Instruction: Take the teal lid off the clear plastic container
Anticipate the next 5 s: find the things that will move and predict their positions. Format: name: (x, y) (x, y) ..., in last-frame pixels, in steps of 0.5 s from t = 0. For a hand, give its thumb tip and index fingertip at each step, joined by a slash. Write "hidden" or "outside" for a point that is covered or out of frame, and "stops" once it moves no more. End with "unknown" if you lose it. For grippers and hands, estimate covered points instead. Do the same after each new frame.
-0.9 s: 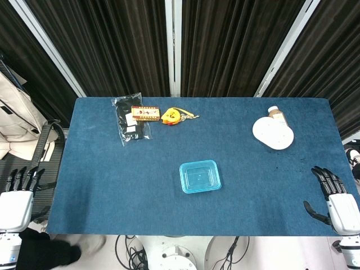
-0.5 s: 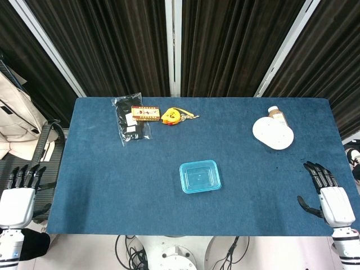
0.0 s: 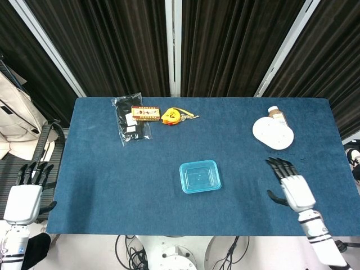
teal plastic lid: (200, 177) (200, 177) (181, 174) (177, 173) (177, 173) (177, 173) (179, 172) (181, 172) stops
clear plastic container: (200, 177) (200, 177) (181, 174) (177, 174) (177, 174) (177, 173) (179, 173) (181, 173) stops
left robot hand: (56, 202)/(53, 165) (58, 200)/(56, 163) (73, 193)/(76, 157) (118, 192)/(133, 158) (148, 193)/(166, 159) (162, 190)/(179, 157) (166, 188)/(181, 155) (168, 188)/(182, 156) (170, 189)/(185, 157) stops
right robot hand: (268, 191)/(265, 160) (231, 182)/(223, 151) (202, 182)/(188, 151) (217, 181)/(208, 147) (239, 182)/(235, 146) (246, 184)/(244, 147) (233, 190)/(229, 154) (212, 194)/(205, 161) (198, 194)/(189, 164) (196, 193)/(188, 162) (195, 191)/(188, 160)

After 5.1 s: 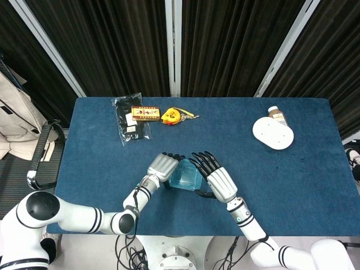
teal plastic lid: (183, 173) (183, 173) (184, 176) (184, 177) (184, 177) (186, 174) (196, 165) (232, 159) (238, 168) (238, 174) (238, 174)
left robot hand: (170, 188)/(185, 157) (170, 189)/(184, 157) (169, 192)/(186, 159) (170, 193)/(187, 160) (169, 194)/(187, 161) (166, 190)/(185, 155) (154, 177)/(167, 140) (112, 165)/(115, 126) (83, 172)/(80, 133) (64, 179)/(57, 139) (40, 191)/(29, 151)
right robot hand: (195, 191)/(188, 159) (195, 190)/(190, 170) (196, 188)/(192, 174) (195, 185)/(195, 179) (197, 184)/(196, 180) (205, 183)/(203, 178) (214, 177)/(212, 173) (247, 174)/(246, 169) (256, 181)/(253, 169) (273, 190)/(271, 154) (300, 196)/(307, 161)

